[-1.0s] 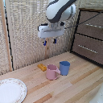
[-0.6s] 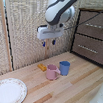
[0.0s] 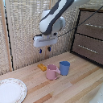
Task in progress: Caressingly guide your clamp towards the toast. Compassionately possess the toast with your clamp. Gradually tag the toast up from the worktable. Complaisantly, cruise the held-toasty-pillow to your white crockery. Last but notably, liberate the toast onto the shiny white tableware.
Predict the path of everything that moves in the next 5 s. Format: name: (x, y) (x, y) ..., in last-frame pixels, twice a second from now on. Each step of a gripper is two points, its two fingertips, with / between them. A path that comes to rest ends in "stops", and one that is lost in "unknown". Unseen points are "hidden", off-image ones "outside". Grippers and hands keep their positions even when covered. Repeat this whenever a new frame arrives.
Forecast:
orange toy bread loaf: (42, 67) (42, 67) (42, 67) (42, 67) (42, 67) (42, 64) (40, 56) (35, 51) (26, 55) (16, 66) (8, 78)
gripper: (49, 51)/(41, 52) (48, 58)/(40, 60) (45, 63)/(38, 65) (47, 65)/(40, 68) (47, 67)/(40, 70) (45, 66)/(41, 67) (43, 55)/(38, 57) (38, 50)/(33, 51) (29, 54)/(22, 56) (18, 65)/(10, 68) (8, 78)/outside

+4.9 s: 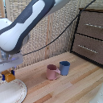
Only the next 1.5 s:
orange toy bread loaf: (8, 76) (8, 85) (9, 90) (11, 91)
gripper: (10, 75)/(1, 79) (6, 88)/outside (12, 87)/(2, 92) (13, 82)/(0, 88)

